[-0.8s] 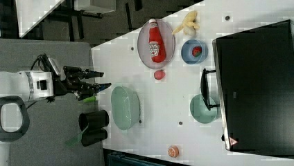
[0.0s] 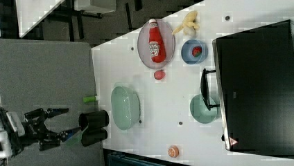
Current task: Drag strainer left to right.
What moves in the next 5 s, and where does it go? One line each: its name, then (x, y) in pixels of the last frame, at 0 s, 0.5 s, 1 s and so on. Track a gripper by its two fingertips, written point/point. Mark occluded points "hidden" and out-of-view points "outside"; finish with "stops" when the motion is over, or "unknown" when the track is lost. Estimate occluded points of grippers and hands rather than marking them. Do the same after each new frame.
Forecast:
green oval strainer: (125, 107) (125, 107) (125, 107) (125, 107) (126, 107) (127, 108) (131, 107) (140, 105) (151, 102) (159, 100) (167, 99)
black robot gripper: (69, 110)/(80, 128) (83, 110)/(89, 128) (97, 109)/(99, 126) (118, 103)/(118, 120) (129, 101)/(129, 116) (129, 99)/(131, 116) (133, 97)/(135, 115) (143, 94)/(144, 113) (156, 90)/(157, 111) (166, 88)/(168, 109) (176, 85)/(178, 107)

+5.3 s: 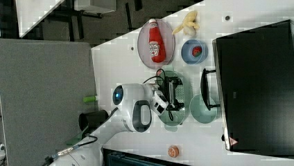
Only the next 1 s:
black robot gripper: (182, 84)/(184, 105) (163, 84)/(167, 105) (145, 84)/(151, 105)

